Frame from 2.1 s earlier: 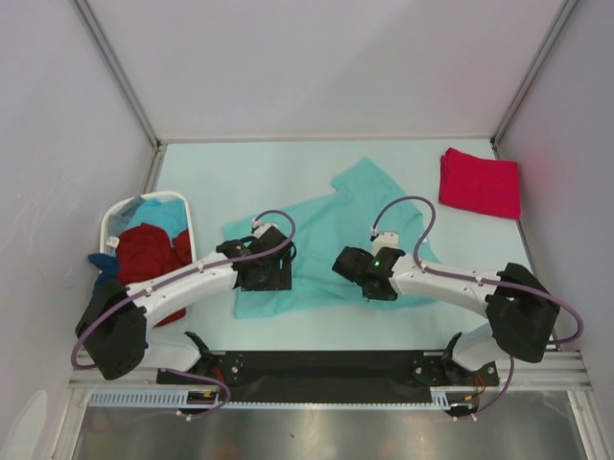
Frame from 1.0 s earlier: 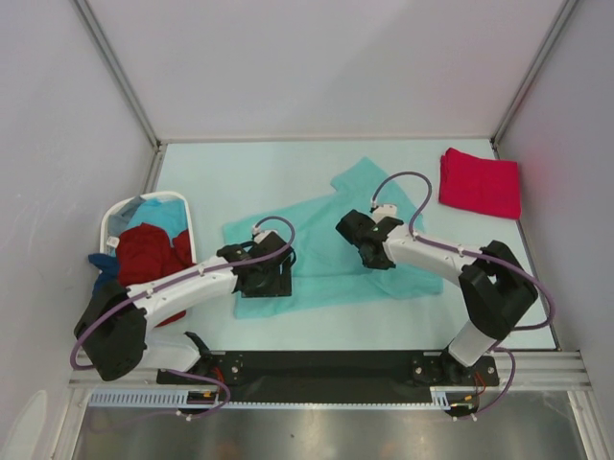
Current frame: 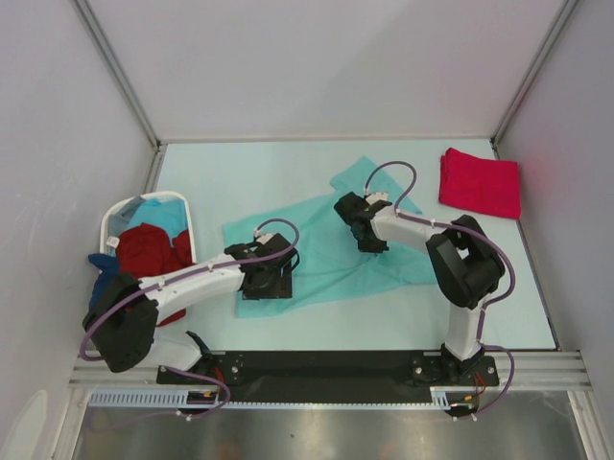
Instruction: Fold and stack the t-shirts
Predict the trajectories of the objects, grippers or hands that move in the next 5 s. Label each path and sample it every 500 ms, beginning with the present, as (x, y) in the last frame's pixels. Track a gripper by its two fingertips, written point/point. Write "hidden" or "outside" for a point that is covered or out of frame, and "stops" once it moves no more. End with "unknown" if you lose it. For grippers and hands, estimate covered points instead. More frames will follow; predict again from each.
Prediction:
robot's left gripper: (259, 297)/(285, 296) (259, 286)/(285, 284) (269, 287)/(278, 285) (268, 288)/(275, 287) (256, 286)/(288, 283) (246, 305)/(276, 301) (246, 317)/(276, 312) (252, 296)/(284, 290) (253, 290)/(285, 284) (259, 291)/(291, 287) (261, 291)/(293, 289)
robot's right gripper: (378, 249)/(378, 249) (385, 254)/(385, 254) (385, 255)/(385, 255) (385, 256)/(385, 256) (387, 258)/(387, 258) (391, 265)/(391, 265) (393, 267)/(393, 267) (390, 258)/(394, 258) (407, 252)/(412, 252) (415, 268)/(428, 270) (412, 274)/(418, 275)

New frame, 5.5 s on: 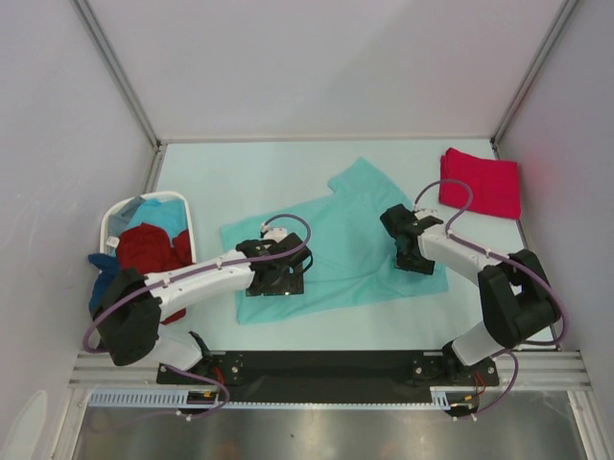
robot's left gripper: (262, 292)/(293, 290) (262, 292)/(294, 291) (263, 291)/(295, 290) (266, 291)/(298, 290) (266, 291)/(298, 291) (267, 292)/(299, 292) (267, 292)/(299, 292) (267, 292)/(299, 291) (268, 292)/(299, 291) (256, 285)/(287, 281) (254, 286)/(281, 282)
robot's right gripper: (409, 268)/(425, 272) (406, 262)/(422, 265) (408, 267)/(423, 270) (416, 274)/(419, 275) (407, 263)/(418, 265) (395, 269)/(408, 271) (400, 274)/(404, 274) (404, 272)/(404, 272) (402, 258)/(402, 258) stops

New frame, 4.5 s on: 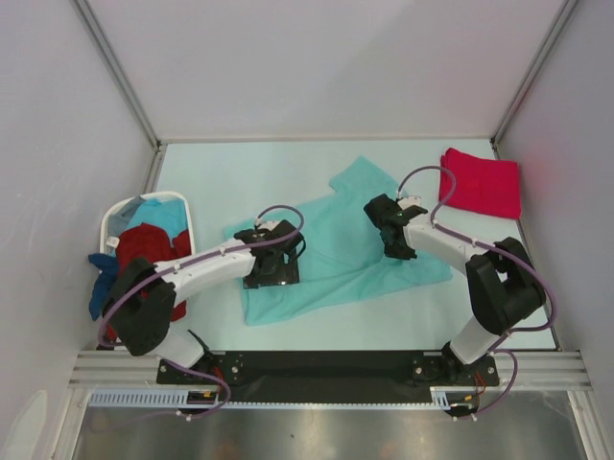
robot's left gripper: (258, 285)/(289, 282) (254, 285)/(282, 282) (252, 284)/(280, 280) (252, 296)/(275, 293) (266, 295)/(267, 295) (265, 296)/(266, 296) (263, 291)/(265, 291) stops
robot's right gripper: (404, 256)/(404, 256) (404, 255)/(404, 255) (403, 254)/(403, 254) (403, 254)/(403, 254) (401, 250)/(401, 250) (398, 238)/(398, 238) (399, 241)/(399, 241) (394, 233)/(410, 235) (388, 265)/(403, 265) (388, 271)/(402, 271) (391, 274)/(401, 275)

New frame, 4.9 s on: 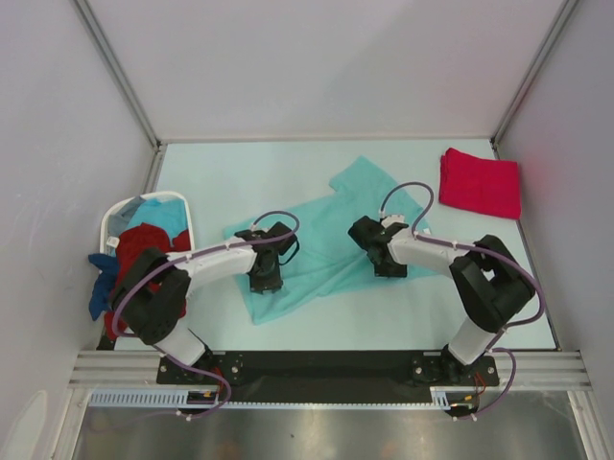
robot's left gripper: (262, 291)/(271, 290) (253, 289)/(263, 287) (246, 287)/(255, 285) (236, 276)/(249, 272) (242, 225)/(260, 220) (248, 204)/(266, 199) (252, 197)/(268, 192) (249, 201)/(265, 195) (248, 205)/(264, 199) (247, 213)/(263, 207) (246, 213)/(262, 208)
robot's right gripper: (391, 274)/(401, 274) (395, 281)/(401, 281) (394, 283)/(402, 284) (390, 281)/(406, 283) (380, 215)/(397, 217) (374, 158)/(387, 162) (378, 166)/(390, 170) (375, 171)/(387, 176) (381, 172)/(383, 173) (383, 174)/(383, 174) (386, 181)/(386, 181)

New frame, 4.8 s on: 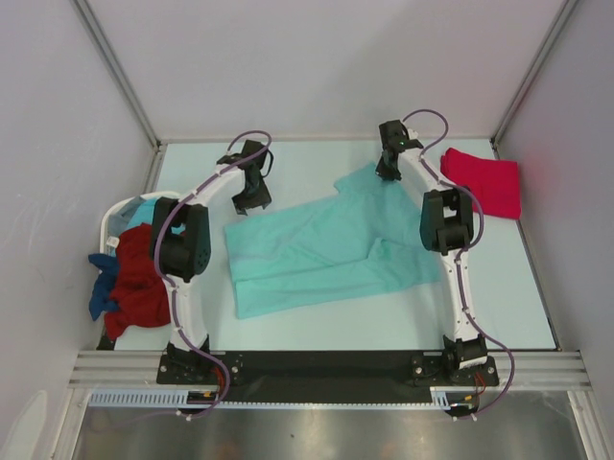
robot's left gripper: (247, 213)/(262, 208) (240, 216)/(259, 208) (235, 223)/(254, 215) (244, 219)/(244, 219) (237, 219)/(251, 213) (241, 225)/(253, 220) (245, 225)/(253, 222) (249, 224)/(249, 224) (242, 225)/(253, 221) (244, 222)/(253, 218) (248, 221)/(249, 221)

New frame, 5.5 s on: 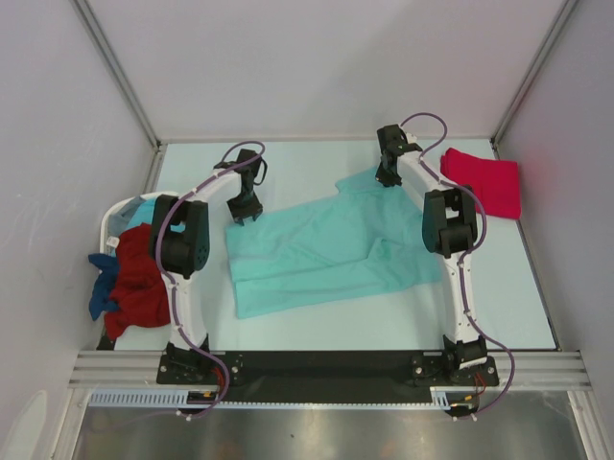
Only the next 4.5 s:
robot's left gripper: (243, 224)/(253, 220) (239, 225)/(255, 219) (240, 225)/(246, 222) (243, 223)/(243, 223) (242, 212)/(242, 212) (246, 210)/(246, 210) (246, 219)/(246, 219) stops
robot's right gripper: (387, 184)/(387, 184) (387, 184)/(387, 184) (388, 184)/(388, 184) (388, 184)/(388, 184) (396, 178)/(396, 178) (400, 179)/(400, 179) (402, 171)/(409, 174) (386, 178)/(394, 181) (391, 179)/(391, 179) (385, 176)/(402, 182)

